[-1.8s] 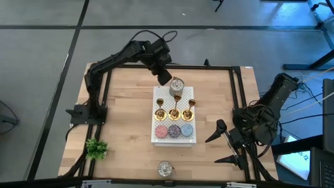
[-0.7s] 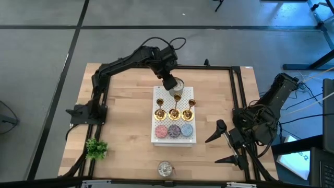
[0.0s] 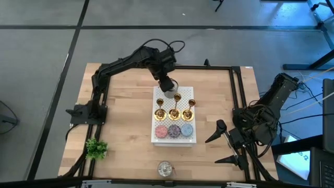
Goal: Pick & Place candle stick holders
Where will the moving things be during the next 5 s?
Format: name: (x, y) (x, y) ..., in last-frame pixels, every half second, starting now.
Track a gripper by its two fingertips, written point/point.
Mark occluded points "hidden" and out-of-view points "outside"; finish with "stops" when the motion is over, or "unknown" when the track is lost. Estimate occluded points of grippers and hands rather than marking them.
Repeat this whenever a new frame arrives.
glass candle jar with lid: (171, 89) (168, 90) (164, 90) stops
robot's left gripper: (165, 83)/(166, 84) (159, 84)/(160, 86) (160, 81)/(161, 83) (152, 60)/(154, 63) (148, 94)/(148, 98) (152, 129)/(154, 133) (148, 157)/(149, 160) (143, 169)/(144, 173) (143, 167)/(145, 171) stops
robot's right gripper: (215, 162)/(206, 143) (215, 162)/(206, 143) (215, 162)/(206, 143) (215, 162)/(206, 143) (220, 166)/(207, 149) (226, 175)/(210, 159) (226, 179)/(209, 162) (205, 185)/(197, 169) outside outside/(191, 185) outside/(191, 182)

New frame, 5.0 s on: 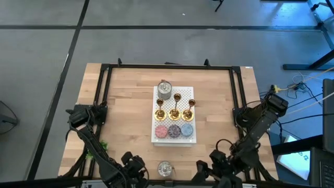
glass candle jar with lid: (165, 169) (165, 169) (165, 169) (168, 170) (175, 174) (181, 174) (183, 172) stops
robot's left gripper: (145, 166)/(147, 170) (148, 165)/(150, 169) (153, 168)/(153, 169) (160, 167)/(160, 167) (170, 167)/(170, 167) (174, 175)/(174, 175) (178, 177)/(178, 177) (181, 175)/(181, 175) (182, 174)/(182, 174) (177, 177)/(177, 177) (176, 174)/(176, 174)
robot's right gripper: outside/(191, 182) (201, 176)/(188, 174) (191, 182)/(180, 173) (191, 183)/(189, 166) (195, 187)/(193, 172) outside/(197, 174) (194, 175)/(194, 161) (188, 176)/(187, 162) (183, 179)/(182, 164) stops

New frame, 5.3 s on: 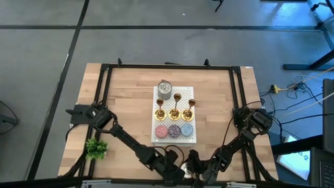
glass candle jar with lid: (187, 170) (187, 170) (190, 178) (193, 181) (196, 181) (197, 174) (197, 162) (207, 153) (218, 137) (225, 116) (221, 103)
robot's left gripper: (180, 172)/(180, 172) (180, 172)/(180, 172) (173, 172)/(173, 172) (168, 172)/(168, 172) (170, 171)/(170, 171) (168, 173)/(168, 173) (156, 157)/(156, 157) (160, 145)/(160, 145) (154, 127)/(154, 127) (148, 103)/(148, 103) (140, 83)/(140, 83)
robot's right gripper: (182, 179)/(181, 164) (182, 178)/(182, 164) outside/(183, 175) outside/(185, 172) outside/(189, 183) (194, 183)/(194, 162) (188, 170)/(190, 151) (198, 166)/(200, 148) (212, 145)/(214, 130) (219, 124)/(220, 110) (216, 110)/(219, 97)

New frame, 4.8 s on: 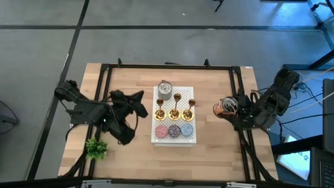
glass candle jar with lid: (225, 107) (213, 98) (202, 91) (195, 92) (190, 92) stops
robot's left gripper: (144, 91)/(144, 91) (132, 71)/(133, 71) (125, 63)/(125, 63) stops
robot's right gripper: (218, 114)/(221, 101) (207, 103)/(212, 92) (195, 96)/(201, 86) (189, 97)/(192, 87) (182, 98)/(185, 88) (182, 98)/(185, 87) (181, 97)/(185, 86) (181, 98)/(185, 87) (181, 100)/(184, 89) (181, 101)/(184, 88) (182, 98)/(185, 86)

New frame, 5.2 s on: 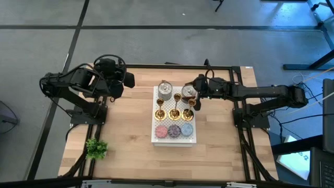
robot's right gripper: (182, 98)/(185, 85) (183, 97)/(187, 84) (188, 94)/(191, 81) (204, 94)/(206, 81) (205, 104)/(207, 93) (202, 103)/(203, 101) (195, 105)/(195, 104) (191, 103)/(191, 103) (188, 102)/(188, 102) (188, 101)/(188, 101) (198, 98)/(198, 97)

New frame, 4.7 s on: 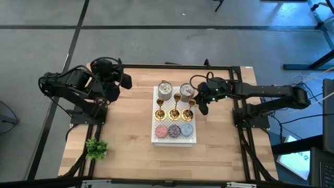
robot's left gripper: (124, 65)/(124, 65) (124, 64)/(124, 64) (133, 73)/(134, 73) (143, 78)/(143, 78) (143, 77)/(143, 77) (144, 77)/(144, 77) (144, 77)/(144, 77) (145, 79)/(145, 79) stops
robot's right gripper: (189, 102)/(189, 102) (206, 95)/(206, 95) (216, 98)/(216, 97) (229, 101)/(229, 100) (231, 107)/(231, 107) (227, 108)/(227, 108) (219, 112)/(219, 112) (216, 113)/(216, 113) (215, 111)/(215, 111) (213, 106)/(213, 106) (209, 104)/(209, 104)

